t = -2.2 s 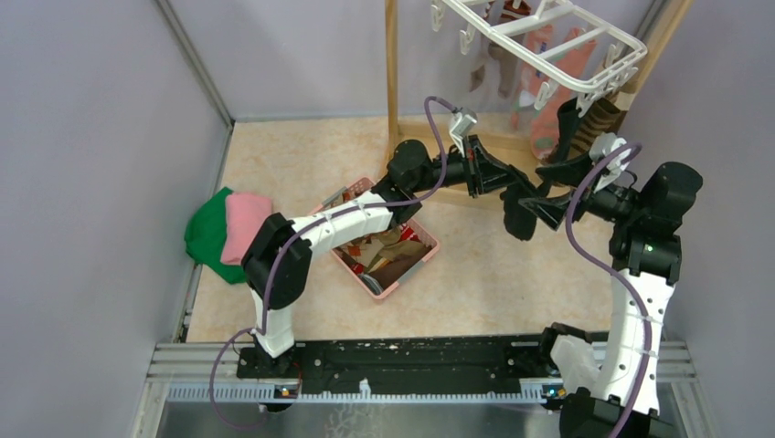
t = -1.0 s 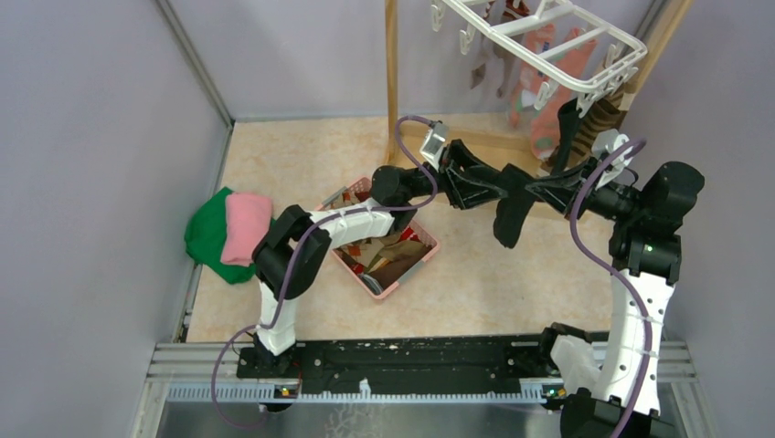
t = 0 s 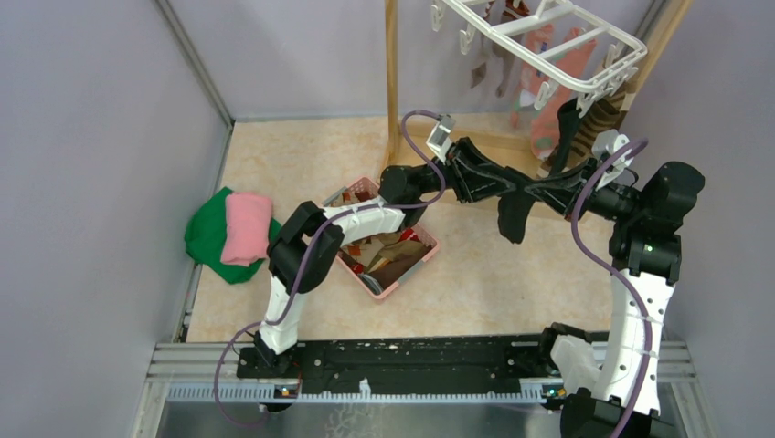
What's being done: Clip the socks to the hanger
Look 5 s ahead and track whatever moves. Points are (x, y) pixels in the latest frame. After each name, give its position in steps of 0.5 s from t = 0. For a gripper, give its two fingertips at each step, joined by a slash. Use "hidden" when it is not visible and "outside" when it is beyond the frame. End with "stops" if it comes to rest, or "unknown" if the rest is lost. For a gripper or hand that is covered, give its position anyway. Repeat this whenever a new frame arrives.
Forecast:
black sock: (516, 205) (513, 205) (505, 203) (494, 200) (483, 198) (481, 196) (481, 194) (481, 194) (481, 194) (486, 182) (504, 154)
robot's left gripper: (518, 177)/(515, 184) (517, 177)/(517, 177) (499, 176)/(499, 176) (488, 172)/(488, 172) (482, 170)/(482, 170) (481, 169)/(481, 169) (481, 168)/(481, 168) (481, 168)/(481, 168) (481, 169)/(481, 169) (483, 157)/(483, 157) (503, 121)/(503, 121)
robot's right gripper: (527, 183)/(528, 182) (526, 185)/(529, 180) (533, 177)/(550, 149) (525, 137)/(548, 123) (532, 99)/(554, 97) (530, 88)/(556, 85) (529, 83)/(551, 80) (537, 76)/(557, 75) (545, 71)/(558, 70) stops

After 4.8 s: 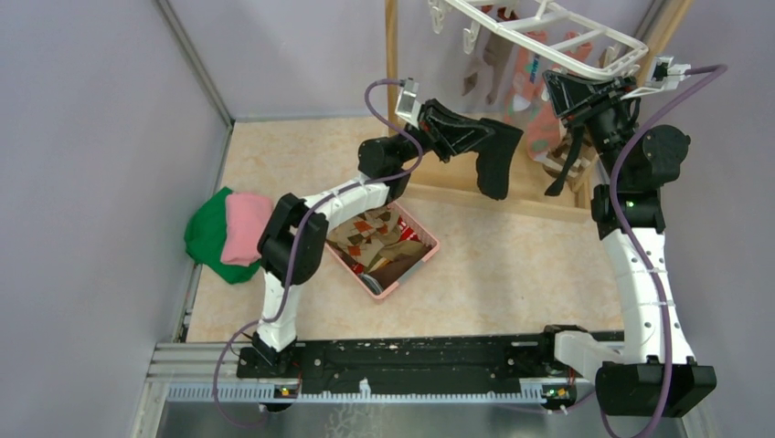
black sock: (498, 157) (517, 146) (526, 139) (526, 135) (520, 132) (519, 131) (524, 135) (535, 139) (529, 139) stops
robot's left gripper: (494, 127)/(494, 127) (518, 114)/(518, 114) (527, 104)/(527, 104) (529, 100)/(529, 100) (529, 100)/(529, 100) (529, 99)/(529, 99) (529, 99)/(529, 99) (516, 126)/(513, 130) (466, 158)/(465, 184) (428, 198)/(431, 227) (401, 215)/(411, 242)
robot's right gripper: (548, 71)/(553, 71) (547, 72)/(552, 72) (545, 75)/(550, 74) (543, 77)/(549, 77) (543, 78)/(548, 77) (541, 79)/(547, 78) (533, 82)/(553, 77) (536, 117)/(566, 107) (531, 170)/(565, 152) (546, 193)/(579, 183) (556, 210)/(583, 200)

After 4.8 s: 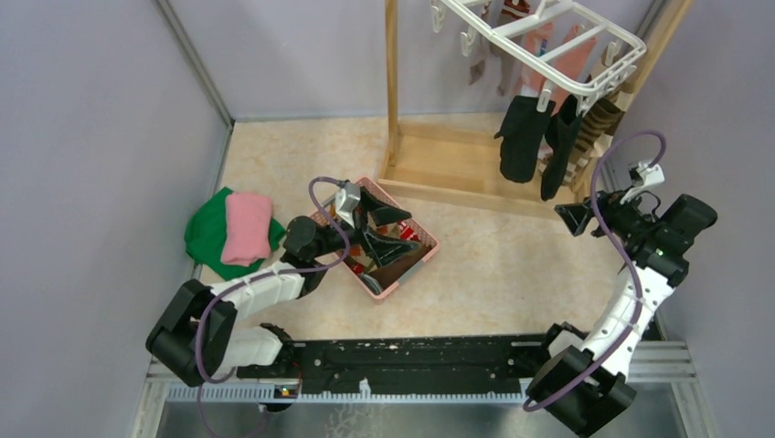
black sock: (523, 138) (533, 142) (526, 139) (528, 140) (531, 143) (538, 145) (562, 143) (573, 139) (577, 138) (572, 141) (549, 137)
black sock: (561, 148) (561, 150) (561, 149) (562, 150) (585, 144) (607, 138) (623, 129) (629, 120) (628, 116) (605, 137) (579, 144)
robot's left gripper: (411, 215)/(417, 242) (395, 209)/(406, 235) (399, 210)/(410, 235) (402, 207)/(413, 231) (401, 206)/(412, 231) (400, 205)/(412, 232) (400, 206)/(412, 233) (403, 204)/(414, 230) (406, 200)/(416, 221) (402, 197)/(412, 216) (399, 193)/(409, 215)
robot's right gripper: (558, 205)/(585, 198) (552, 217)/(578, 207) (548, 202)/(571, 187) (551, 175)/(562, 168) (589, 163)/(589, 162) (622, 145)/(623, 145) (637, 131)/(638, 131) (639, 113)/(640, 113) (639, 109)/(640, 109) (620, 137)/(641, 140) (608, 138)/(643, 123)

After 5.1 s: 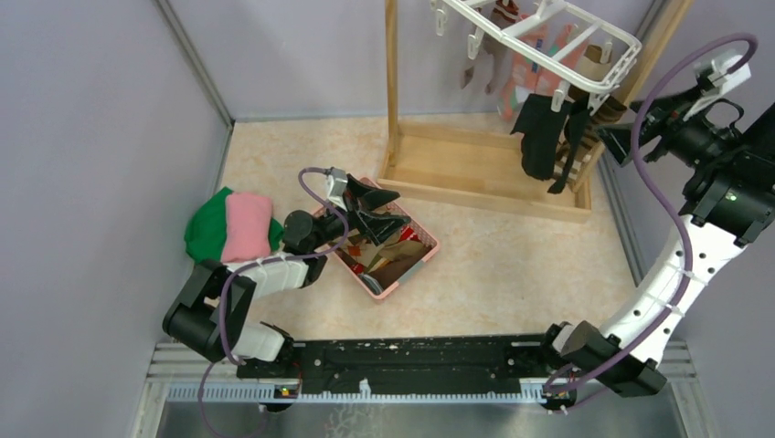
black sock: (540, 134) (537, 140) (549, 140) (587, 145) (599, 129) (614, 114) (620, 109) (617, 108) stops
black sock: (572, 144) (569, 151) (575, 142) (600, 137) (610, 122) (624, 107) (634, 105) (650, 100) (627, 97) stops
white clip hanger: (538, 34) (539, 33) (538, 28) (543, 23) (548, 22) (551, 22) (553, 25) (552, 26) (548, 23) stops
robot's left gripper: (399, 194)/(409, 216) (399, 195)/(409, 217) (400, 196)/(409, 218) (402, 199)/(410, 220) (404, 201)/(411, 221) (405, 201)/(411, 220) (408, 203)/(413, 220) (409, 200)/(413, 218) (411, 203)/(416, 219) stops
robot's right gripper: (595, 125)/(630, 103) (521, 70)/(551, 40) (535, 68)/(566, 46) (597, 69)/(632, 53) (634, 65)/(669, 52) (651, 58)/(684, 47) (649, 54)/(679, 43) (652, 51)/(670, 44) (626, 62)/(638, 57) (625, 60)/(638, 57) (630, 57)/(648, 53)

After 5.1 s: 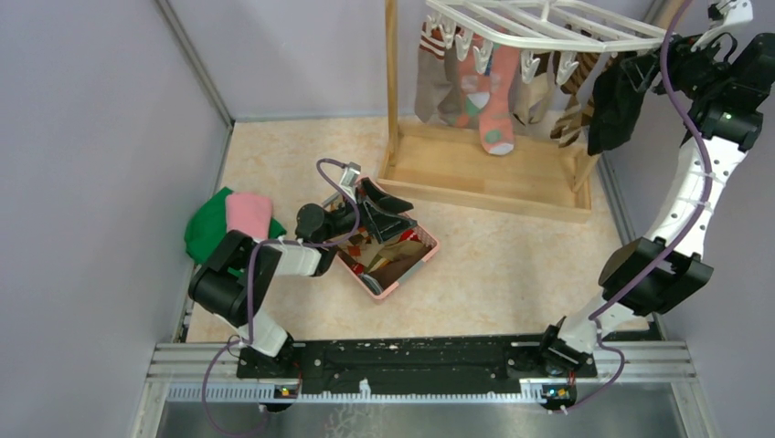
black sock: (612, 108) (606, 119) (596, 129) (580, 136) (567, 141) (555, 143) (546, 139) (543, 136) (545, 134) (549, 137) (551, 138)
black sock: (625, 100) (616, 110) (606, 121) (600, 131) (592, 141) (583, 142) stops
white clip hanger: (546, 22) (549, 27) (547, 31) (542, 35) (534, 36) stops
brown and orange argyle sock: (367, 232) (367, 232) (367, 232) (367, 232) (367, 232) (367, 232) (367, 232) (370, 232) (374, 231) (385, 225) (394, 232)
robot's left gripper: (412, 205)/(416, 220) (410, 201)/(414, 219) (405, 195)/(412, 217) (397, 192)/(409, 213) (381, 201)/(397, 212) (376, 199)/(398, 209) (369, 225)/(382, 235) (374, 226)/(374, 226) (378, 211)/(378, 211) (400, 204)/(400, 204) (411, 214)/(411, 214)
robot's right gripper: (624, 61)/(648, 56) (624, 102)/(665, 91) (616, 144)/(655, 129) (531, 213)/(549, 186) (475, 243)/(485, 210) (464, 239)/(478, 210) (464, 238)/(478, 209) (464, 238)/(478, 210) (451, 243)/(458, 215) (434, 233)/(433, 199) (439, 252)/(430, 215)

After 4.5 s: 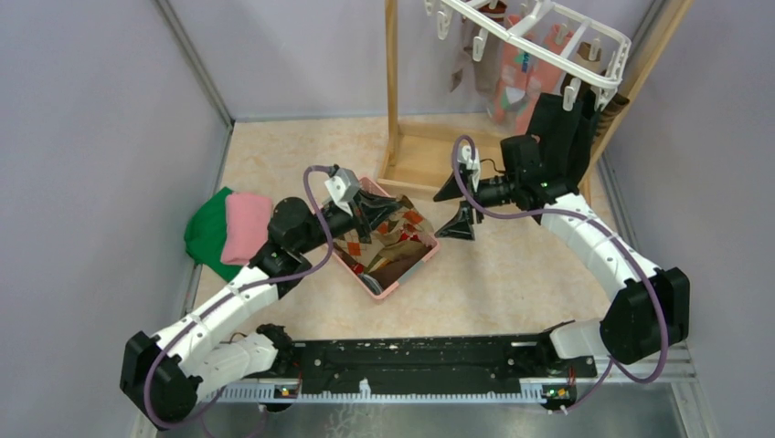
robot's left gripper: (401, 202)/(401, 202) (411, 216)/(411, 216) (415, 224)/(415, 224) (408, 205)/(408, 205) (405, 198)/(405, 198) (404, 198)/(404, 198) (420, 220)/(420, 220) (418, 227)/(418, 227) (418, 234)/(418, 234) (419, 238)/(419, 238) (413, 233)/(420, 263)
robot's right gripper: (434, 234)/(433, 201) (438, 252)/(430, 215) (427, 272)/(417, 249) (426, 256)/(425, 255) (428, 251)/(428, 250) (439, 243)/(437, 233) (440, 257)/(433, 226) (424, 236)/(421, 218) (406, 221)/(410, 221) (404, 216)/(404, 216) (412, 214)/(412, 214)

